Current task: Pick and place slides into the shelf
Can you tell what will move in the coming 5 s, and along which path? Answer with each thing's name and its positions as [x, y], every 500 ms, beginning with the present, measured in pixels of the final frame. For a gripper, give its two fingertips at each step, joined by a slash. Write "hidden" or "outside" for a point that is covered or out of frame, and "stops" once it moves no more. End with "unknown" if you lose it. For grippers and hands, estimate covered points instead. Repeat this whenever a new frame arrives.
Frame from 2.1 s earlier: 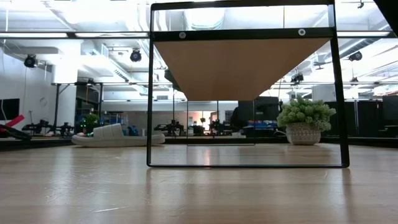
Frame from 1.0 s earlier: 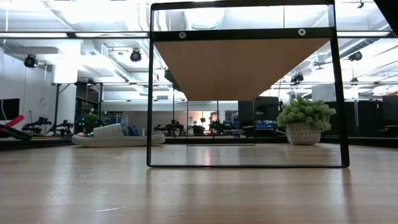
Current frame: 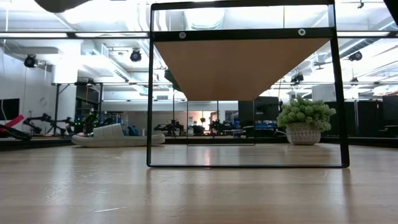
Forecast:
beige slide sandal: [63, 2] [78, 3] [78, 3] [80, 2] hidden hidden [99, 0] [112, 1] [115, 1] hidden hidden

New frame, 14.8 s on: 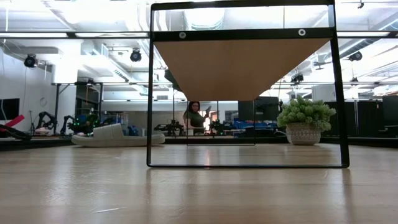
beige slide sandal: hidden hidden hidden hidden hidden [208, 2] [225, 5] [241, 9] [258, 12] [254, 13] [254, 13]

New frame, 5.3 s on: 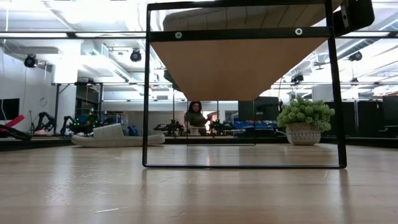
wooden shelf with black metal frame: [242, 80] [242, 80] [240, 80] [240, 79] [242, 77] [244, 76] [247, 76] stops
right gripper: [291, 3]/[290, 0] [290, 4]/[289, 0] [287, 7]/[285, 1] [287, 12]/[285, 4] [293, 11]/[290, 4] [295, 10]/[293, 3] [296, 8]/[294, 2] [298, 10]/[295, 0] [304, 16]/[297, 0] [311, 19]/[300, 0] [319, 18]/[307, 0]

